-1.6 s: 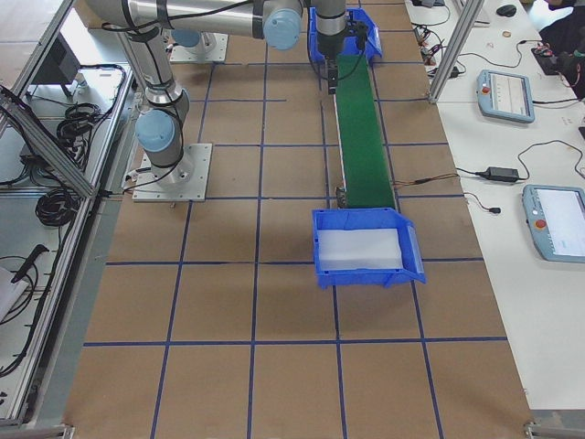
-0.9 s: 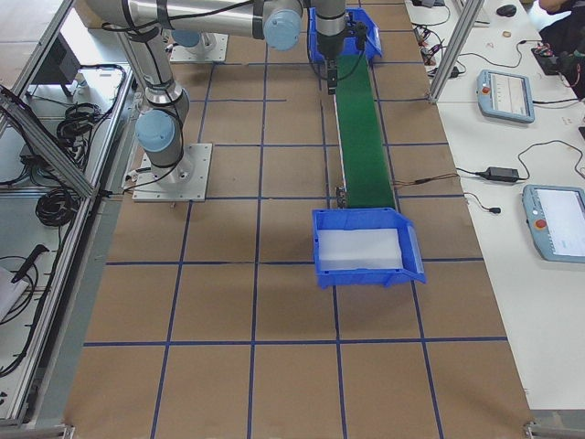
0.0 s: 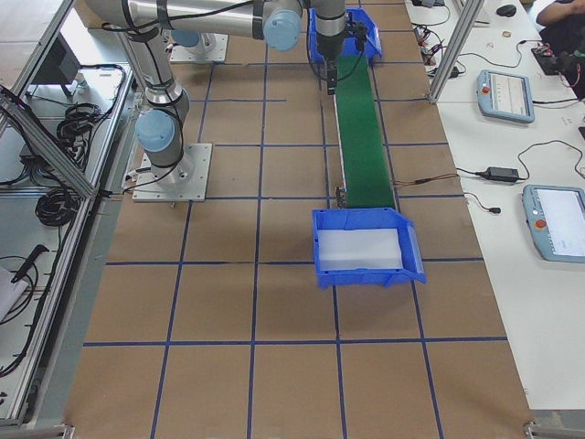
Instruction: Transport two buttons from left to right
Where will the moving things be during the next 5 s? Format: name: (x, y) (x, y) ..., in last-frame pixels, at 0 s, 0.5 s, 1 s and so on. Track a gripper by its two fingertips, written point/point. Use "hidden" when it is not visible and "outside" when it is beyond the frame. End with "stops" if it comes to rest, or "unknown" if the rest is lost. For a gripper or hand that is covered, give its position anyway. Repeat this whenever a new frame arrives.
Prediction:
robot's left gripper: outside outside outside/(334, 1) (341, 9)/(343, 20) (341, 18)/(343, 28) (341, 19)/(343, 30) (340, 22)/(342, 31) (342, 23)/(343, 27) (341, 6)/(342, 11) (345, 10)/(348, 14) (350, 30)/(353, 33)

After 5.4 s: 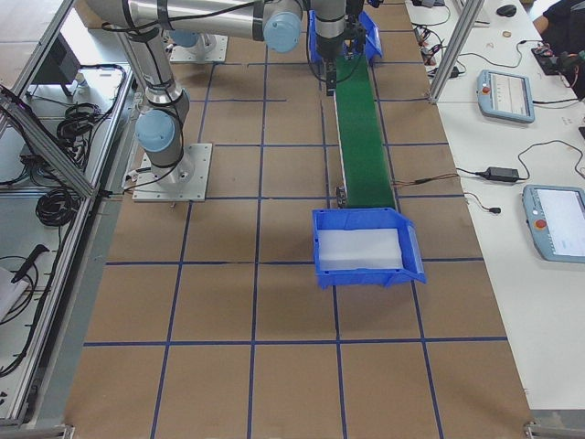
yellow push button: (349, 50) (350, 56) (350, 59) (351, 60) (351, 62) (352, 65) (352, 67) (352, 69) (353, 71) (353, 74) (353, 76)
robot's left gripper: (350, 42)/(353, 45) (350, 48)/(354, 51) (348, 34)/(355, 41) (346, 6)/(351, 15) (348, 7)/(351, 18) (353, 17)/(356, 27) (356, 18)/(359, 28) (357, 21)/(361, 30) (358, 25)/(361, 31) (360, 17)/(362, 21) (355, 6)/(358, 9)

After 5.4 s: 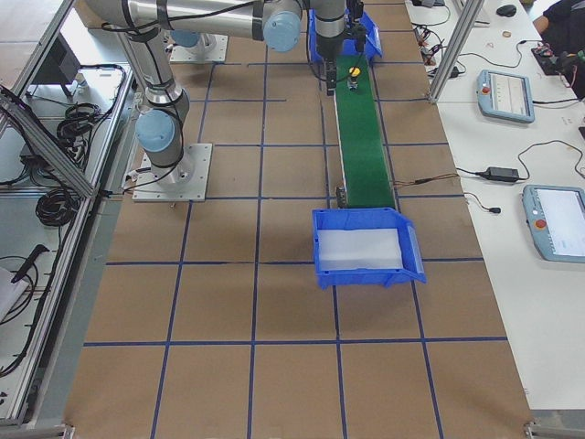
yellow push button: (354, 79) (354, 81) (354, 84) (355, 86) (355, 88) (356, 91) (356, 94) (356, 96) (357, 99) (358, 102) (358, 105)
red push button: (352, 34) (352, 51) (350, 54) (350, 55) (350, 57) (350, 59) (351, 62) (351, 64) (352, 66) (352, 69) (352, 71)
robot's left gripper: (354, 21)/(357, 25) (354, 43)/(356, 48) (352, 44)/(355, 49) (352, 40)/(357, 51) (347, 24)/(353, 35) outside/(327, 3) outside outside outside stops

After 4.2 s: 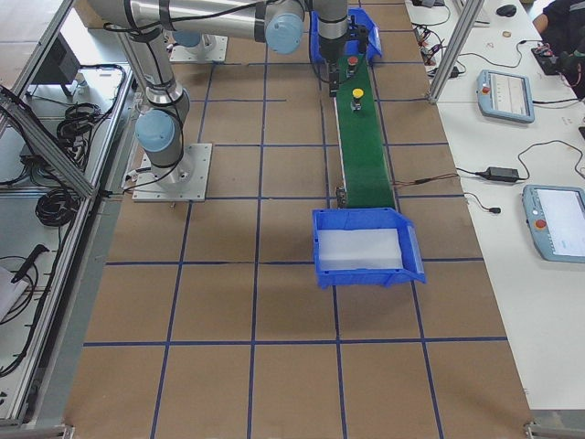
yellow push button: (357, 100) (358, 103) (358, 105) (358, 108) (359, 111) (359, 114) (359, 116) (359, 119) (360, 122) (360, 125) (361, 128)
red push button: (352, 67) (352, 69) (353, 72) (353, 74) (353, 77) (353, 79) hidden hidden hidden hidden hidden
robot's right gripper: (331, 77)/(333, 96) (331, 77)/(333, 96) (331, 77)/(333, 96) (330, 77)/(333, 96) (341, 80)/(345, 99) (358, 89)/(363, 108) (365, 99)/(369, 119) (368, 103)/(371, 123) (366, 105)/(368, 124) (364, 105)/(366, 123) (364, 110)/(366, 129)

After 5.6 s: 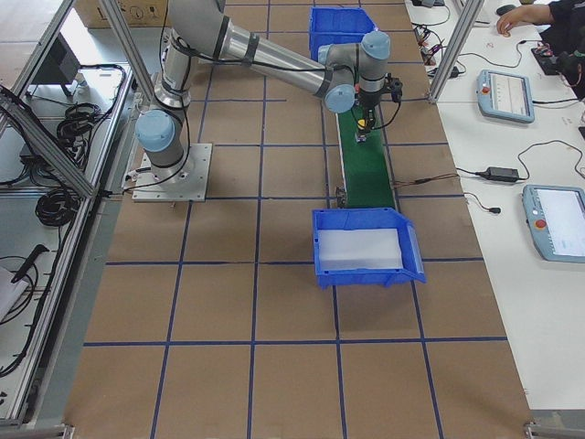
yellow push button: (361, 131) (358, 152) (354, 174) (352, 195) (356, 214) (361, 232) (361, 237) (360, 239) stops
red push button: hidden hidden hidden hidden hidden (358, 108) (359, 110) (359, 113) (359, 115) (360, 118) (360, 120)
robot's right gripper: (366, 119)/(368, 132) (365, 122)/(366, 130) (359, 151)/(362, 160) (355, 190)/(361, 200) (365, 217)/(372, 228) (366, 225)/(372, 235) (361, 227)/(366, 238) (362, 230)/(368, 240) (362, 231)/(367, 241) (359, 234)/(365, 245) (357, 227)/(370, 250)

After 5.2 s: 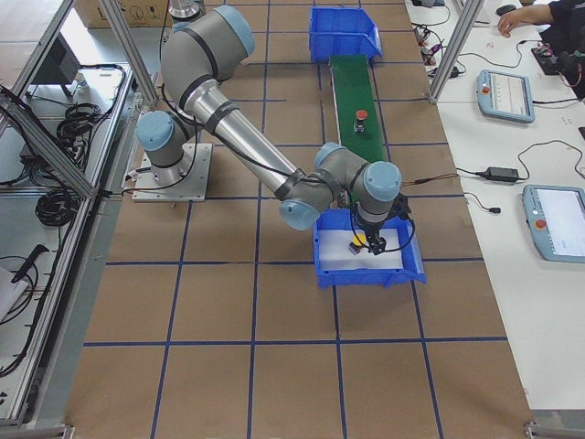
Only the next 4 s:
red push button: (360, 121) (360, 124) (361, 126) (361, 129) (362, 133) (362, 135) (363, 138) (364, 142) (365, 146)
robot's right gripper: (358, 225)/(372, 250) (367, 197)/(380, 222) (375, 149)/(385, 172) (374, 115)/(380, 135) (370, 107)/(374, 127) (368, 119)/(372, 139) (368, 123)/(371, 142) (367, 126)/(370, 143) (371, 134)/(373, 142)

